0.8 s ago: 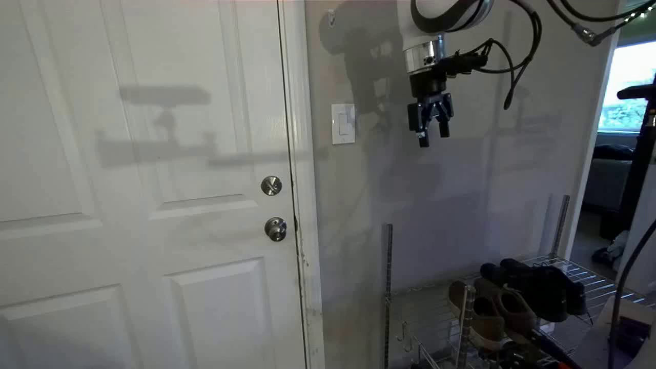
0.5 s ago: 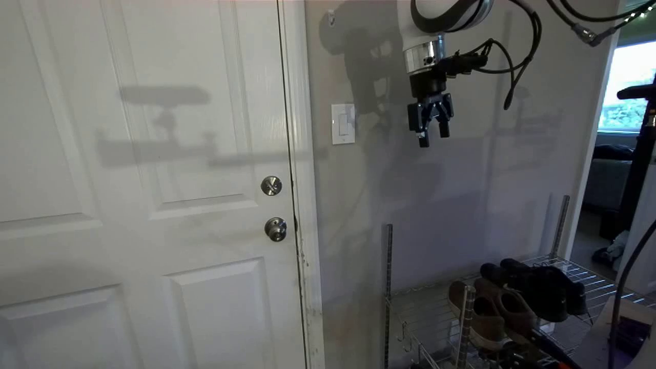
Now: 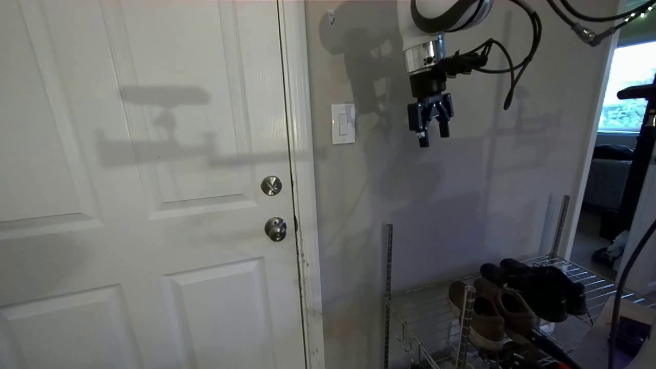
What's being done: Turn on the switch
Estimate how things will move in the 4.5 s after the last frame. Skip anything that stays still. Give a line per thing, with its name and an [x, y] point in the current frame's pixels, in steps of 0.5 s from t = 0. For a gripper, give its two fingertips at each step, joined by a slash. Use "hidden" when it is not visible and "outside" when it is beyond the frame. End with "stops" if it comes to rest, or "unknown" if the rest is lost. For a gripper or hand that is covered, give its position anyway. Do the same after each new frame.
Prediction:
black robot gripper: [424, 146]/[445, 136] [425, 147]/[442, 139] [400, 143]/[412, 138] [373, 138]/[380, 136] [351, 132]/[354, 132] [346, 122]/[349, 122] [346, 116]/[349, 116] [345, 116]/[349, 116] [348, 126]/[351, 126] [350, 136]/[353, 137]

